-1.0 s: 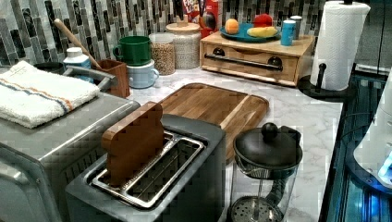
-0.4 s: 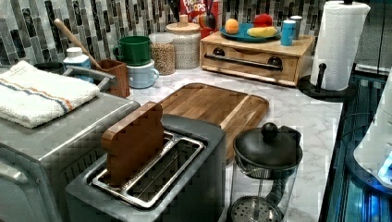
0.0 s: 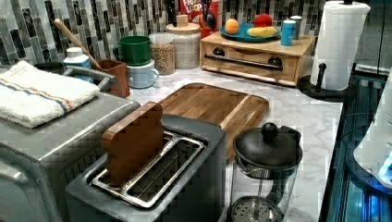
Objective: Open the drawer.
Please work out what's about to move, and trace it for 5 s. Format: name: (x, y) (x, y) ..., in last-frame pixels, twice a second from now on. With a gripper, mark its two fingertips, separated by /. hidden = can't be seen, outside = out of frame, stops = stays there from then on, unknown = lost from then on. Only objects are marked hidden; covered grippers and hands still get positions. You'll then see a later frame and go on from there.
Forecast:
black robot gripper: (175, 26)/(205, 23) (195, 39)/(218, 30) (216, 52)/(231, 38) (220, 46)/(233, 33) (219, 40)/(232, 28) (220, 46)/(231, 34) (221, 59)/(232, 46) (224, 66)/(234, 52) (226, 72)/(236, 58) (225, 75)/(236, 60) (222, 76)/(235, 62)

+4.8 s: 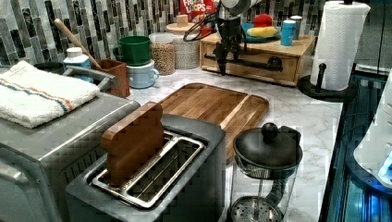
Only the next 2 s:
wooden drawer with black handle: (254, 58) (253, 59) (244, 66) (239, 70) (236, 73)
black robot gripper: (223, 75)/(236, 61) (220, 77)/(234, 63) (206, 86)/(223, 71) (198, 91)/(215, 76) (193, 94)/(211, 80)

